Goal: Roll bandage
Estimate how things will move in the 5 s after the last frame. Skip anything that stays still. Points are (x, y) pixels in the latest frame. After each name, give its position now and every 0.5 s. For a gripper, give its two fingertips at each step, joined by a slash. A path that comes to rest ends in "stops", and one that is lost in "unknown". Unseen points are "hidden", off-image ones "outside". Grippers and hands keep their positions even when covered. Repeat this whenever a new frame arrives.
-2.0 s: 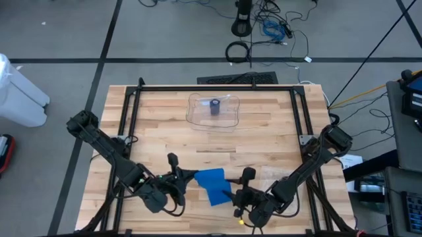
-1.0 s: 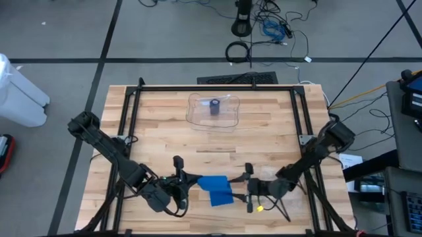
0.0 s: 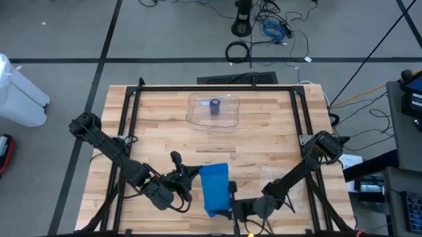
blue bandage: (215, 188) (215, 188) (215, 194) (214, 195) (212, 201) (206, 205) (207, 200) (211, 200) (212, 195) (212, 185) (212, 174)
robot's left gripper: (203, 166)/(203, 166) (204, 169)/(204, 169) (202, 184)/(202, 184) (201, 186)/(201, 186) (199, 200)/(199, 200) (189, 211)/(189, 212) (195, 207)/(195, 208) (199, 197)/(199, 197) (204, 185)/(204, 186) (202, 173)/(202, 174) (198, 163)/(198, 163)
robot's right gripper: (210, 210)/(210, 210) (206, 203)/(206, 203) (207, 201)/(207, 201) (211, 205)/(211, 198) (212, 192)/(212, 192) (208, 180)/(208, 180) (208, 179)/(208, 179) (207, 199)/(207, 199) (210, 210)/(208, 205) (213, 207)/(213, 196) (216, 189)/(216, 185)

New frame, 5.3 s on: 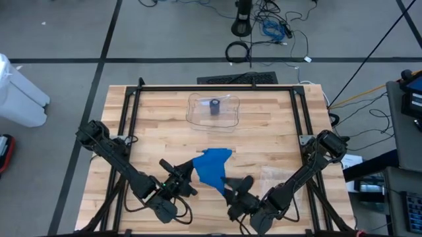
blue bandage: (212, 167) (218, 155) (212, 163) (200, 178) (200, 178) (205, 177) (206, 178) (211, 177) (214, 179) (213, 189) (212, 192)
robot's left gripper: (196, 158)/(196, 159) (198, 150)/(199, 150) (197, 158)/(198, 158) (182, 178)/(182, 178) (184, 169)/(184, 169) (189, 171)/(189, 171) (190, 170)/(190, 171) (192, 174)/(192, 174) (197, 164)/(197, 164) (198, 165)/(198, 166) (197, 170)/(197, 170)
robot's right gripper: (218, 186)/(221, 178) (225, 182)/(231, 174) (223, 189)/(229, 178) (226, 181)/(229, 172) (236, 174)/(240, 166) (228, 181)/(231, 171) (223, 181)/(225, 171) (225, 166)/(225, 166) (231, 189)/(231, 189) (225, 199)/(225, 196) (234, 214)/(232, 203)

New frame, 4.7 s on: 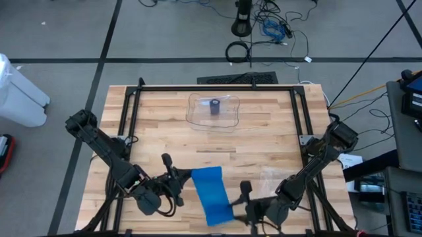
blue bandage: (212, 195) (211, 189) (212, 188) (212, 192) (214, 195) (216, 196) (218, 193) (221, 192) (224, 194) (223, 189) (223, 180)
robot's left gripper: (196, 169)/(196, 170) (197, 171)/(197, 172) (199, 173)/(199, 174) (200, 178)/(200, 178) (201, 195)/(201, 196) (203, 206)/(202, 207) (203, 204)/(203, 205) (207, 191)/(207, 192) (208, 184)/(208, 184) (209, 172)/(209, 173) (209, 163)/(209, 163)
robot's right gripper: (227, 216)/(225, 206) (239, 205)/(239, 196) (224, 194)/(226, 185) (216, 192)/(216, 190) (219, 179)/(219, 179) (223, 171)/(223, 171) (225, 171)/(225, 171) (227, 190)/(227, 190) (223, 201)/(223, 201) (224, 211)/(223, 204) (224, 204)/(224, 195)

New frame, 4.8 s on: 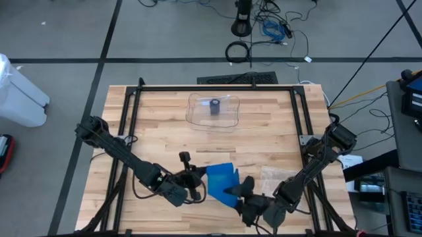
blue bandage: (223, 183) (223, 176) (222, 169) (223, 160) (221, 158) (211, 161) (208, 167) (205, 174) (206, 173) stops
robot's left gripper: (210, 166)/(210, 167) (213, 168)/(213, 168) (209, 154)/(209, 154) (209, 150)/(209, 150) (212, 155)/(212, 155) (197, 151)/(198, 152) (190, 157)/(190, 157) (195, 163)/(195, 164) (197, 164)/(197, 164) (197, 165)/(197, 165) (197, 169)/(197, 169)
robot's right gripper: (224, 201)/(223, 191) (230, 188)/(231, 183) (228, 191)/(231, 180) (230, 184)/(233, 176) (236, 176)/(241, 170) (225, 176)/(230, 166) (224, 173)/(227, 164) (221, 181)/(222, 171) (210, 184)/(212, 175) (209, 181)/(209, 181) (214, 166)/(214, 166)

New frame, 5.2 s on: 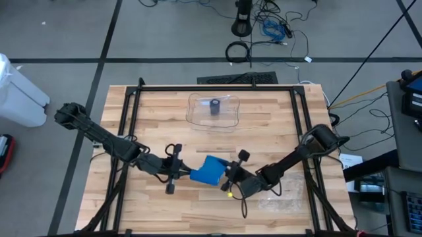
blue bandage: (209, 171) (209, 172) (209, 173) (208, 175) (210, 175) (210, 173) (210, 172) (211, 175) (214, 177) (218, 171) (219, 165)
robot's left gripper: (196, 172)/(196, 172) (195, 176)/(195, 176) (194, 178)/(194, 178) (196, 174)/(196, 175) (201, 167)/(201, 167) (201, 168)/(201, 168) (201, 175)/(201, 175) (207, 167)/(207, 167) (208, 164)/(208, 164) (210, 160)/(210, 160) (210, 159)/(210, 160)
robot's right gripper: (218, 161)/(218, 161) (219, 156)/(219, 156) (216, 158)/(216, 158) (213, 168)/(213, 168) (211, 177)/(211, 177) (210, 172)/(210, 172) (209, 167)/(209, 167) (208, 186)/(208, 186) (213, 187)/(212, 182) (216, 182)/(216, 177) (217, 184)/(216, 181)

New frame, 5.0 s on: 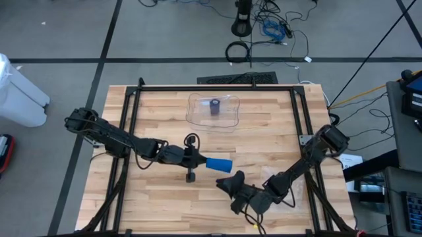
blue bandage: (219, 165) (219, 166) (219, 167) (219, 168) (219, 170) (219, 172) (219, 174) (218, 176) (216, 177) (216, 177) (217, 167)
robot's left gripper: (210, 159)/(210, 160) (210, 159)/(210, 159) (210, 158)/(210, 159) (210, 160)/(210, 160) (210, 160)/(210, 161) (210, 162)/(210, 163) (209, 171)/(209, 171) (207, 177)/(206, 177) (207, 172)/(207, 172) (207, 168)/(207, 168) (208, 162)/(208, 162)
robot's right gripper: (217, 184)/(216, 181) (232, 181)/(235, 175) (227, 179)/(230, 171) (222, 175)/(222, 175) (223, 180)/(223, 180) (222, 177)/(222, 177) (228, 163)/(228, 163) (228, 160)/(228, 160) (223, 175)/(223, 175) (220, 187)/(220, 187) (228, 192)/(229, 188)

